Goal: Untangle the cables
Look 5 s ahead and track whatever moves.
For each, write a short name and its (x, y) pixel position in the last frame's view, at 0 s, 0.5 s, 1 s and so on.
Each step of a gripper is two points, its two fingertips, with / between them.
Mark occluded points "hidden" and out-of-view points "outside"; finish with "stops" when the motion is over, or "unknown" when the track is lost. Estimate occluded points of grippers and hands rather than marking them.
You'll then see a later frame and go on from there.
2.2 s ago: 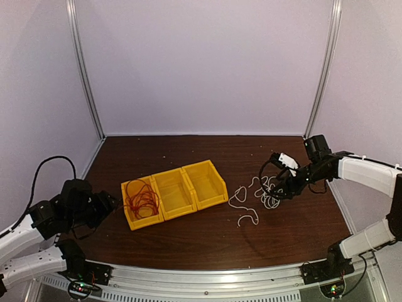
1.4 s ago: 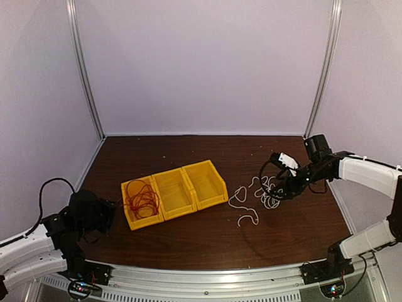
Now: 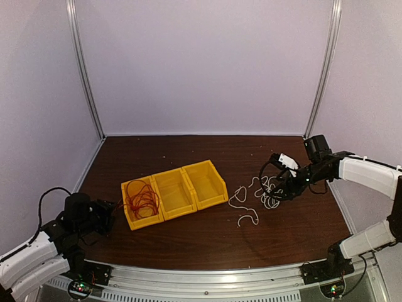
robot's left gripper: (114, 216)/(116, 203) (114, 208)/(114, 206) (107, 183)/(107, 183) (116, 181)/(116, 181) (121, 181)/(121, 181) (116, 172)/(116, 172) (121, 188)/(121, 188) (138, 189)/(138, 189) (140, 189)/(144, 188) (142, 180)/(154, 179) (152, 192)/(157, 192)

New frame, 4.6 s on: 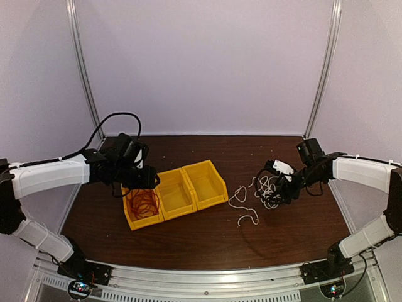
short white cable: (243, 206) (243, 206) (243, 206) (243, 206) (242, 206) (240, 203) (237, 179) (213, 176) (188, 173) (173, 180) (172, 193)
robot's left gripper: (146, 182)/(159, 181) (152, 192)/(155, 192) (146, 199)/(146, 199) (137, 180)/(146, 181) (127, 154)/(150, 157) (142, 160)/(159, 165) (140, 154)/(156, 161) (102, 146)/(125, 153) (82, 144)/(107, 147) (81, 145)/(105, 148) (79, 144)/(103, 147)
robot's right gripper: (270, 199)/(275, 185) (270, 199)/(276, 185) (270, 199)/(276, 185) (269, 202)/(274, 187) (254, 223)/(255, 210) (254, 200)/(254, 200) (250, 164)/(250, 164) (219, 136)/(219, 136) (192, 149)/(192, 149) (180, 169)/(180, 169) (174, 196)/(174, 195)

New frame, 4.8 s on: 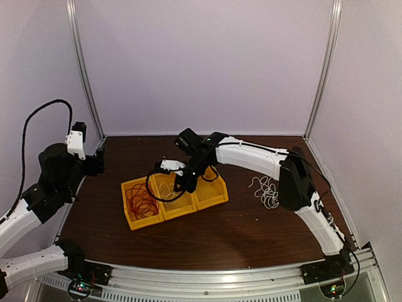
long white cable: (268, 191) (268, 191) (268, 191) (268, 191) (268, 191) (268, 191) (267, 189) (256, 185) (257, 176) (262, 172) (279, 157)
looped white cable: (273, 193) (273, 193) (273, 193) (273, 193) (273, 193) (273, 193) (273, 193) (268, 195) (264, 200) (266, 202) (269, 203)
thin black cable: (280, 186) hidden hidden (280, 186) (280, 186) (280, 186) (280, 186) (276, 192) (270, 196) stops
robot's left gripper: (79, 145)/(103, 148) (78, 144)/(102, 147) (80, 144)/(104, 148) (96, 147)/(118, 154) (102, 149)/(122, 157) (103, 149)/(123, 157) (103, 148)/(123, 157) (142, 151)/(160, 166) (228, 165)/(245, 185) (275, 173)/(280, 181) (273, 197)/(276, 202)
robot's right gripper: (177, 191)/(177, 191) (174, 199)/(176, 191) (181, 185)/(183, 171) (223, 169)/(227, 157) (256, 173)/(261, 164) (255, 182)/(259, 175) (255, 176)/(255, 176) (254, 145)/(254, 145) (258, 126)/(258, 126) (265, 114)/(265, 114) (303, 45)/(303, 45)

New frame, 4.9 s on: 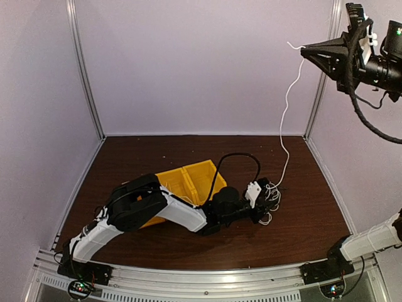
long white cable: (279, 157) (276, 157) (274, 157) (269, 163) (261, 172) (250, 183) (244, 190) (241, 190) (224, 144) (208, 111) (204, 123)
robot's left gripper: (273, 197)/(277, 202) (266, 197)/(272, 204) (262, 189)/(269, 198) (266, 176)/(270, 182) (258, 152)/(259, 154) (248, 151)/(248, 151) (235, 155)/(235, 155) (234, 152)/(234, 152) (224, 114)/(224, 114) (172, 48)/(172, 48) (170, 73)/(170, 73)
robot's right gripper: (300, 51)/(300, 51) (298, 31)/(298, 31) (287, 55)/(287, 55) (286, 77)/(286, 77) (273, 146)/(273, 145) (268, 192)/(270, 177) (263, 208)/(262, 195) (254, 197)/(254, 196) (263, 191)/(263, 191) (268, 189)/(268, 189) (271, 182)/(275, 173)

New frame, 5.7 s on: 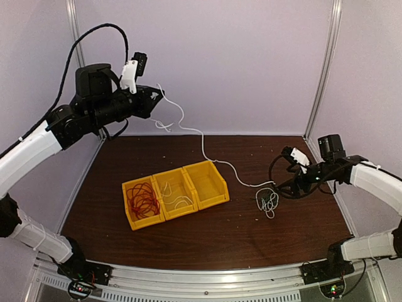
long white cable: (199, 140) (206, 103) (209, 80) (126, 58) (175, 152) (178, 139) (175, 128) (174, 144) (175, 165) (170, 147) (170, 143)
robot's left gripper: (163, 93)/(163, 93) (188, 46)/(188, 46) (190, 8)/(190, 8) outside (167, 89)/(167, 89) (175, 101)/(175, 101) (176, 67)/(176, 67) (175, 80)/(175, 80) (180, 125)/(180, 125) (169, 85)/(169, 85) (173, 95)/(173, 95)
robot's right gripper: (278, 188)/(287, 170) (283, 192)/(296, 175) (290, 195)/(303, 178) (295, 193)/(309, 176) (294, 183)/(310, 167) (293, 183)/(309, 167) (293, 183)/(309, 167) (293, 185)/(309, 169) (291, 188)/(307, 172) stops

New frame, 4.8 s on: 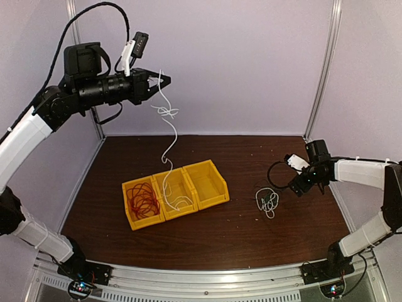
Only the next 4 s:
long white cable: (166, 133) (174, 154) (175, 177) (175, 194) (176, 197) (177, 195) (178, 198) stops
robot's left gripper: (170, 81)/(170, 81) (175, 115)/(175, 115) (173, 159)/(173, 159) (178, 180)/(178, 181) (176, 188)/(179, 189) (168, 172)/(178, 177) (177, 180)/(185, 185) (182, 194)/(187, 197) (186, 198)/(186, 198)
robot's right gripper: (291, 188)/(307, 172) (291, 188)/(307, 172) (290, 191)/(305, 175) (290, 191)/(304, 175) (290, 192)/(304, 175) (289, 192)/(303, 176) stops

